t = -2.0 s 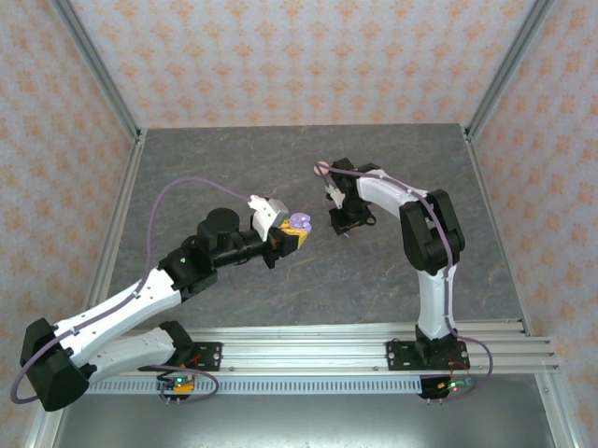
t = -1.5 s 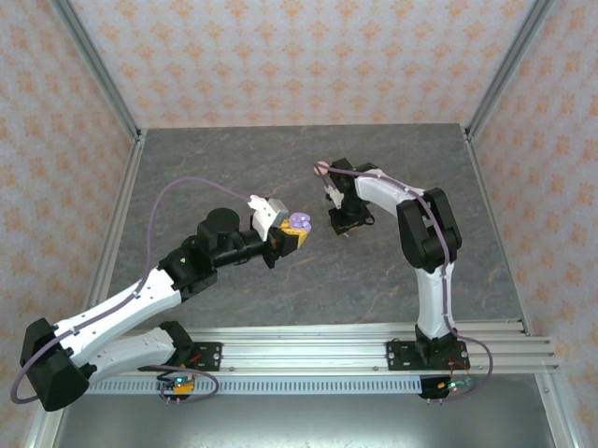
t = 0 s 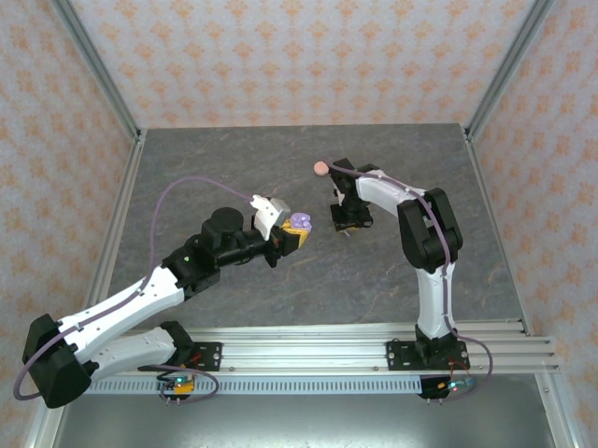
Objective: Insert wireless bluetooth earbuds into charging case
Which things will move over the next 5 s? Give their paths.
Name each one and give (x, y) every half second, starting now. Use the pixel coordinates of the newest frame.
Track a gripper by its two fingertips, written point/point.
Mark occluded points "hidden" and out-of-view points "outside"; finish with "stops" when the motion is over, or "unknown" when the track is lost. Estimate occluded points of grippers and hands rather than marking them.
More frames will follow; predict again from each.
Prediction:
purple earbud: (347, 233) (347, 233) (347, 233) (347, 233) (347, 233) (347, 233) (347, 233) (347, 233) (347, 233) (351, 234) (345, 221)
right gripper: (342, 231)/(353, 230) (343, 229)/(354, 226) (342, 229)/(353, 226) (342, 231)/(351, 227) (342, 231)/(351, 227) (343, 231)/(351, 228) (343, 231)/(351, 228) (344, 231)/(350, 229) (345, 231)/(349, 230) (349, 232)/(353, 231) (342, 217)/(346, 219)

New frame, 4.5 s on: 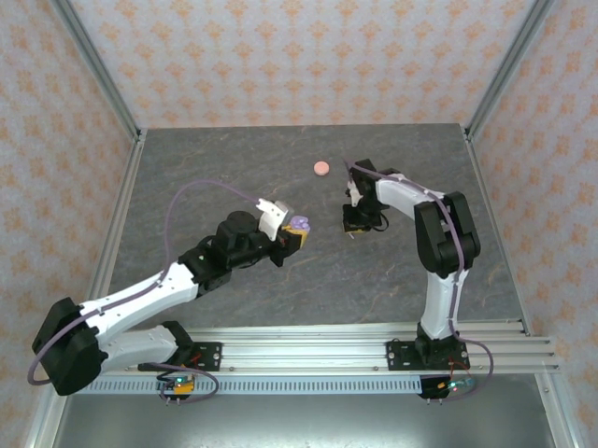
purple charging case: (299, 224) (305, 219) (312, 213) (318, 209) (322, 206) (322, 205) (322, 204) (321, 205) (320, 204) stops
purple earbud: (351, 234) (345, 221) (338, 208) (330, 201) (324, 203) (323, 203) (323, 203) (323, 204) (322, 204) (321, 203) (322, 199)
left gripper: (290, 224)/(306, 231) (296, 219)/(313, 226) (303, 214)/(320, 221) (309, 209)/(328, 216) (313, 206)/(333, 213) (314, 205)/(335, 212) (313, 204)/(334, 212) (312, 205)/(333, 213) (312, 205)/(333, 212) (312, 203)/(333, 211) (314, 201)/(335, 207)
right gripper: (349, 232)/(353, 231) (342, 217)/(346, 219) (336, 202)/(338, 206) (329, 194)/(329, 199) (322, 196)/(323, 200) stops

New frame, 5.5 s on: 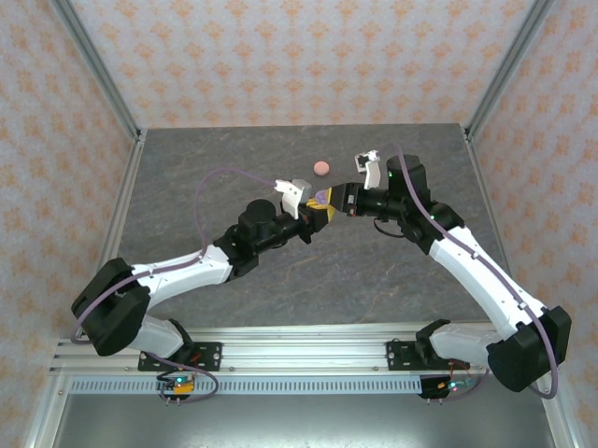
purple charging case: (322, 199) (323, 199) (324, 199) (325, 198) (327, 198) (328, 198) (327, 197) (327, 197) (327, 199) (326, 202) (324, 216)
purple earbud: (325, 199) (326, 199) (325, 199) (327, 198) (329, 196) (330, 196) (329, 197) (329, 197) (328, 199) (329, 202) (336, 213)
left gripper: (314, 200)/(334, 207) (314, 200)/(335, 207) (315, 200)/(336, 208) (316, 199)/(337, 206) (318, 198)/(339, 206) (318, 199)/(340, 206) (318, 198)/(339, 206) (318, 198)/(339, 206) (318, 200)/(338, 207) (317, 203)/(336, 211) (315, 216)/(332, 224)
right gripper: (324, 192)/(325, 197) (325, 193)/(326, 198) (324, 193)/(325, 197) (326, 191)/(327, 196) (328, 189)/(329, 194) (329, 189)/(329, 194) (328, 190)/(329, 195) (328, 191)/(329, 195) (326, 192)/(327, 197) (328, 196)/(329, 201) (336, 207)/(336, 212)

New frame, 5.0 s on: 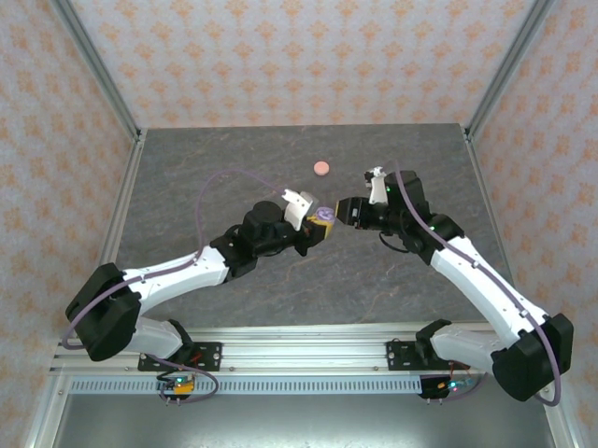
purple charging case: (324, 216) (319, 231) (317, 243) (315, 243) (310, 239) (305, 236) (298, 232) (288, 230) stops
purple earbud: (336, 213) (334, 229) (331, 238) (333, 244) (332, 240) (331, 236) stops
left gripper: (315, 216)/(332, 224) (311, 231)/(326, 238) (310, 242)/(324, 249) (308, 242)/(321, 249) (303, 239)/(317, 246) (298, 235)/(312, 242) (290, 233)/(306, 239) (278, 231)/(296, 236) stops
right gripper: (336, 207)/(336, 212) (334, 224)/(334, 229) (330, 233)/(331, 238) (332, 240)/(333, 244) (331, 236)/(333, 239) (330, 231)/(332, 235) (330, 229)/(332, 232) (329, 230)/(334, 231) (329, 231)/(335, 231) (327, 234)/(334, 233) (326, 237)/(334, 236)

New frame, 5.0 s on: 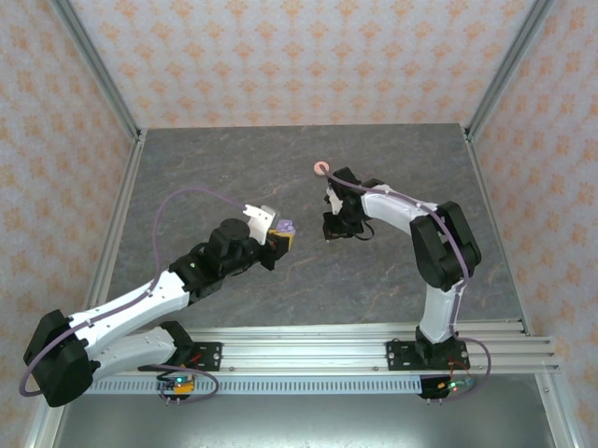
purple charging case: (285, 228) (286, 228) (286, 228) (286, 228) (286, 228) (290, 230) (300, 228) (310, 220) (318, 211) (318, 207) (319, 205)
purple earbud: (328, 237) (328, 237) (328, 237) (328, 238) (328, 238) (328, 238) (332, 219) (326, 209) (319, 203) stops
left gripper: (275, 230)/(293, 234) (276, 230)/(294, 234) (276, 230)/(294, 234) (276, 230)/(294, 234) (276, 230)/(294, 234) (280, 231)/(297, 237) (290, 230)/(308, 235) (300, 221)/(319, 226) (309, 211)/(328, 218) stops
right gripper: (326, 237)/(334, 236) (323, 229)/(332, 228) (322, 233)/(332, 231) (323, 236)/(332, 234) (325, 235)/(331, 234) (325, 235)/(330, 235) (330, 214)/(333, 217) (324, 203)/(326, 207) (316, 197)/(317, 201) stops

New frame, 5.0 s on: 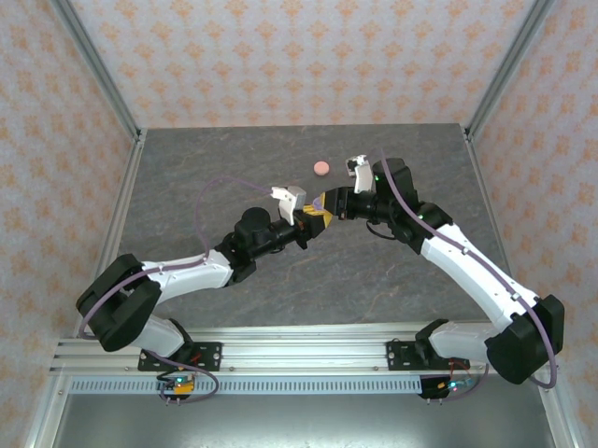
purple charging case: (319, 205) (319, 205) (320, 207) (322, 209) (323, 211) (323, 210) (322, 210) (325, 216) (329, 225) stops
purple earbud: (320, 204) (320, 204) (321, 206) (323, 208) (324, 210) (324, 209) (323, 210) (326, 216) (332, 226) (334, 230) hidden
left gripper: (309, 206)/(331, 214) (310, 206)/(331, 213) (311, 207)/(332, 216) (313, 208)/(333, 218) (314, 210)/(333, 220) (313, 209)/(332, 220) (313, 209)/(332, 220) (315, 215)/(332, 225) (320, 225)/(334, 235) stops
right gripper: (320, 198)/(320, 203) (320, 198)/(321, 203) (321, 200)/(322, 206) (319, 203)/(320, 210) (320, 205)/(320, 212) (319, 207)/(320, 213) (317, 208)/(318, 213) (322, 203)/(323, 208) (330, 197)/(331, 203) (328, 204)/(330, 210) (329, 207)/(331, 213)

